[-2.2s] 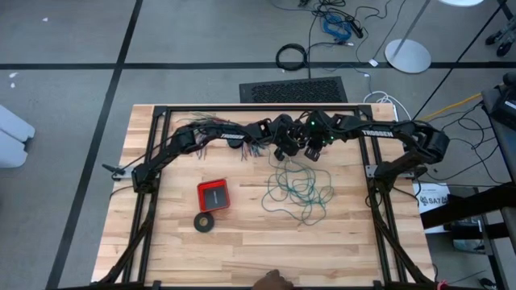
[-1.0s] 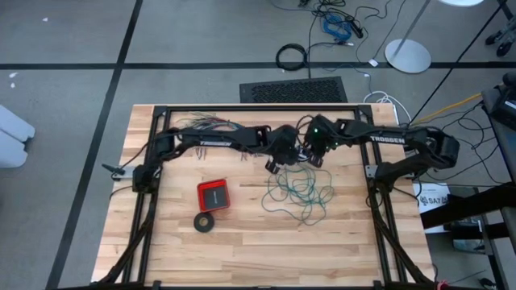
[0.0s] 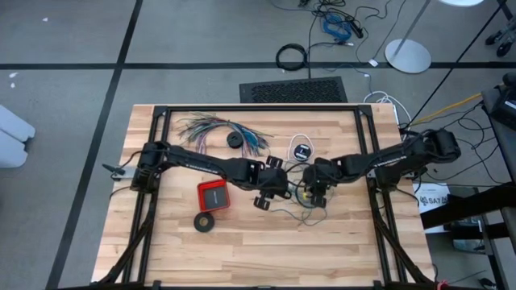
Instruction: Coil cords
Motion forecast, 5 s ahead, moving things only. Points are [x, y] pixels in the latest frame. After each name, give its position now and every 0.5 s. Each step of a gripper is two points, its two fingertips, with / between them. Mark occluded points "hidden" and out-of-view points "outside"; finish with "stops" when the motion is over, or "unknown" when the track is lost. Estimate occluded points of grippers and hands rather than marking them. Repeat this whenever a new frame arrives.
robot's left gripper: [280, 181]/[277, 189] [280, 180]/[278, 188] [267, 152]/[268, 161] [254, 154]/[255, 162] [252, 160]/[254, 169] [252, 162]/[254, 170] [255, 146]/[258, 154] [255, 142]/[258, 150] stops
robot's right gripper: [308, 190]/[309, 186] [303, 193]/[303, 189] [283, 177]/[284, 172] [281, 174]/[282, 170] [271, 175]/[272, 171] [262, 189]/[263, 184] [260, 190]/[260, 185] [260, 192]/[261, 188] stops

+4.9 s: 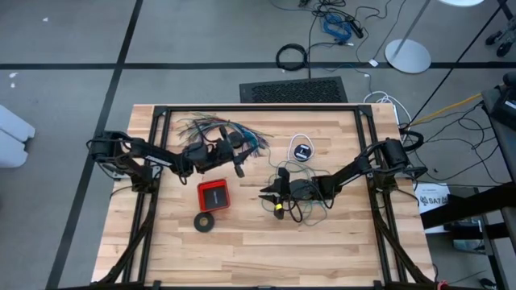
robot's left gripper: [254, 139]/[258, 147] [254, 137]/[257, 146] [257, 144]/[260, 152] [253, 138]/[258, 146] [258, 155]/[258, 164] [263, 156]/[264, 165] [263, 157]/[264, 167] [263, 158]/[264, 167] [263, 158]/[264, 167] [263, 157]/[264, 167] [256, 153]/[257, 162]
robot's right gripper: [260, 195]/[261, 191] [254, 198]/[254, 194] [270, 193]/[270, 188] [282, 181]/[284, 176] [282, 179]/[284, 175] [269, 178]/[270, 172] stops

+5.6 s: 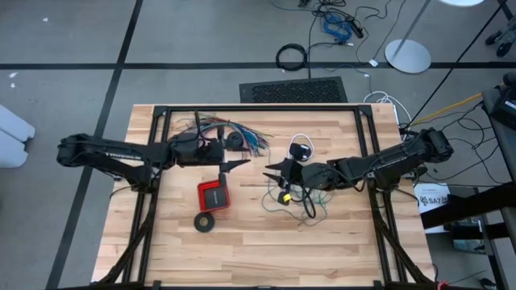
robot's left gripper: [250, 151]/[251, 161] [250, 156]/[250, 166] [246, 152]/[246, 162] [242, 136]/[244, 147] [242, 126]/[244, 137] [246, 134]/[248, 145] [247, 146]/[249, 155] [248, 153]/[249, 163] [250, 165]/[249, 176] stops
robot's right gripper: [265, 172]/[266, 167] [267, 165]/[268, 160] [278, 156]/[280, 152] [287, 168]/[288, 163] [271, 184]/[272, 179] [266, 169]/[267, 164] [281, 150]/[284, 144] [295, 151]/[298, 147] [292, 168]/[294, 163] [275, 184]/[276, 179] [265, 186]/[265, 181]

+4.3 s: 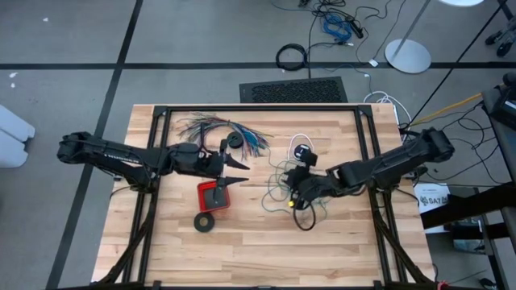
robot's left gripper: [250, 169]/[249, 180] [250, 167]/[249, 177] [250, 166]/[249, 177] [249, 163]/[249, 173] [246, 153]/[247, 163] [243, 150]/[244, 160] [240, 156]/[241, 164] [230, 147]/[231, 155] [229, 141]/[230, 149] [235, 139]/[236, 146] [235, 136]/[234, 144]
robot's right gripper: [283, 178]/[284, 173] [267, 186]/[268, 181] [262, 182]/[262, 176] [260, 172]/[261, 167] [268, 151]/[269, 146] [283, 150]/[285, 145] [294, 161]/[295, 157] [282, 180]/[283, 175] [272, 192]/[272, 187] [276, 189]/[277, 184] [276, 186]/[277, 182]

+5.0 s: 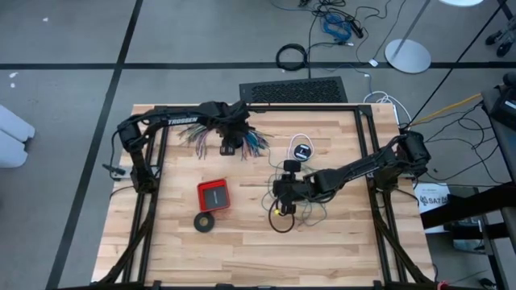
black wire spool: [235, 140] [235, 140] [235, 140] [235, 140] [238, 136] [241, 132] [244, 127] [246, 125] [249, 123] [252, 122] [256, 127]
robot's left gripper: [235, 136]/[234, 144] [235, 138]/[233, 148] [233, 140]/[232, 148] [233, 142]/[232, 146] [233, 140]/[232, 145] [238, 129]/[237, 133] [238, 115]/[238, 119] [241, 105]/[241, 110] [244, 116]/[245, 122] [251, 126]/[252, 132] [255, 130]/[256, 137]
robot's right gripper: [276, 186]/[277, 182] [276, 186]/[276, 181] [276, 187]/[277, 182] [277, 188]/[278, 183] [276, 185]/[277, 180] [276, 173]/[278, 169] [273, 157]/[275, 153] [273, 140]/[276, 136] [276, 145]/[277, 140] [280, 156]/[280, 151] [279, 169]/[279, 164]

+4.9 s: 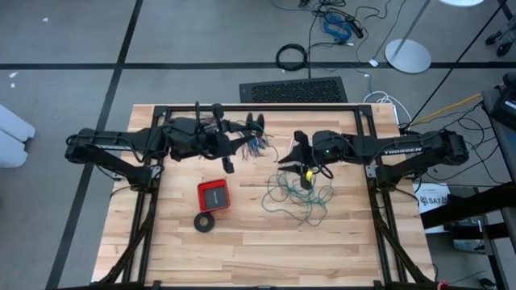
black wire spool: [255, 126] [259, 131] [261, 137] [262, 141] [263, 142] [263, 142] [263, 142] [263, 142] [264, 141] [267, 143] [266, 155]
robot's left gripper: [254, 129]/[255, 136] [257, 135]/[257, 142] [259, 145]/[258, 152] [259, 144]/[258, 152] [259, 145]/[259, 152] [259, 145]/[259, 153] [259, 145]/[259, 152] [259, 145]/[259, 152] [260, 142]/[260, 150] [266, 146]/[265, 154] [265, 162]/[263, 169]
robot's right gripper: [279, 168]/[279, 163] [275, 172]/[274, 167] [274, 175]/[274, 170] [274, 175]/[274, 170] [274, 175]/[274, 170] [265, 170]/[265, 166] [270, 178]/[269, 173] [275, 182]/[275, 177] [271, 181]/[271, 181] [261, 182]/[261, 182] [264, 162]/[264, 162]

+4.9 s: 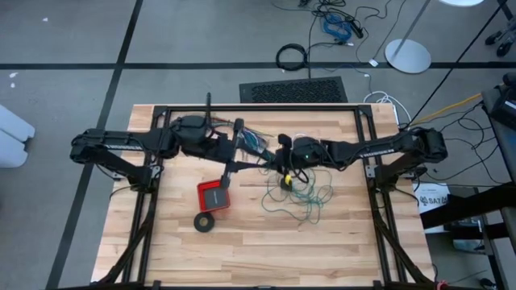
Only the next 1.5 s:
black wire spool: [267, 155] [264, 152] [262, 149] [259, 146]
robot's left gripper: [267, 158]/[265, 165] [260, 173]/[258, 179] [259, 170]/[258, 175] [257, 147]/[257, 153]
robot's right gripper: [263, 166]/[263, 166] [268, 147]/[268, 147] [277, 137]/[277, 137] [282, 144]/[282, 144]

